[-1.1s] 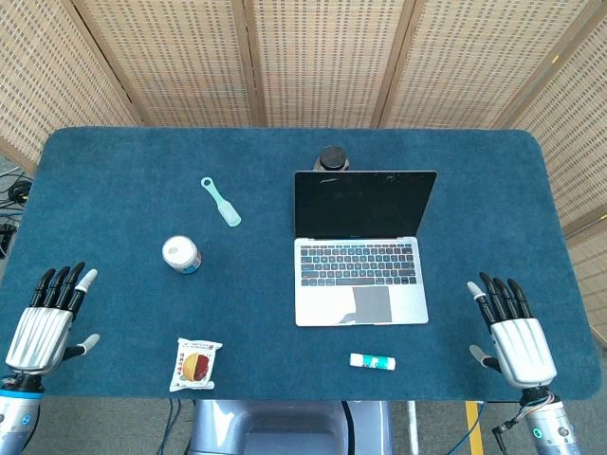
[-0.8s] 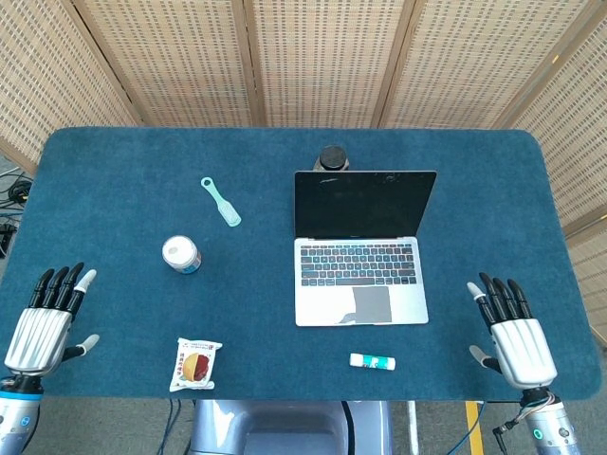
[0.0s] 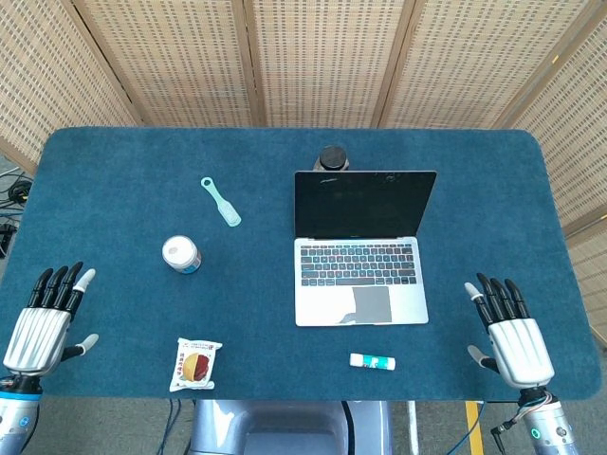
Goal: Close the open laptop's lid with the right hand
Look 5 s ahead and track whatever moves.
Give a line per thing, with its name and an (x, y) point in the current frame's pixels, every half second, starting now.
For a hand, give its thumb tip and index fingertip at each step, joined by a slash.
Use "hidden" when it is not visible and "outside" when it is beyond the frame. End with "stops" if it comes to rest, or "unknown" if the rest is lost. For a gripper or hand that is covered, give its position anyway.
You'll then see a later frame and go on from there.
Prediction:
right robot hand: (469, 347)/(467, 284) (457, 330)/(454, 265) (416, 292)/(403, 226) (348, 244)/(329, 196) (335, 208)/(318, 180) (354, 186)/(343, 161) (371, 180)/(362, 155) (364, 182)/(355, 158) (363, 183)/(353, 160) (364, 186)/(354, 165) (365, 192)/(358, 173)

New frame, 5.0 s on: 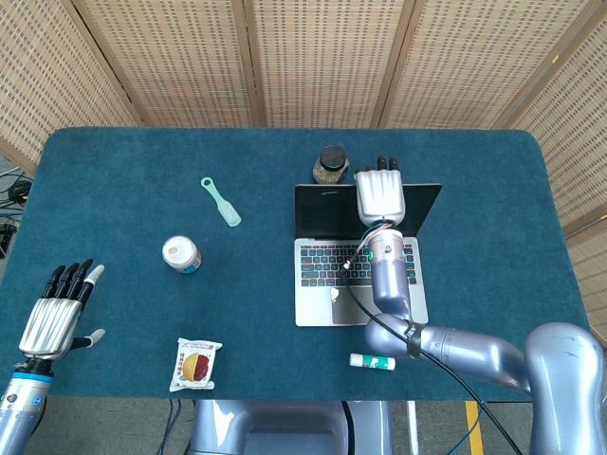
silver laptop: (363, 255) (363, 258) (363, 262) (363, 270) (363, 278) stops
left robot hand: (103, 331)/(102, 266) (104, 331)/(104, 266) (106, 332)/(107, 268) (109, 334)/(109, 270) stops
right robot hand: (365, 192)/(358, 173) (367, 197)/(359, 178) (370, 205)/(365, 185) (376, 219)/(370, 200) (378, 236)/(373, 216) (383, 258)/(378, 237) (388, 280)/(383, 256) (394, 294)/(390, 268) (396, 301)/(394, 280) (398, 304)/(397, 284) (410, 301)/(406, 267)

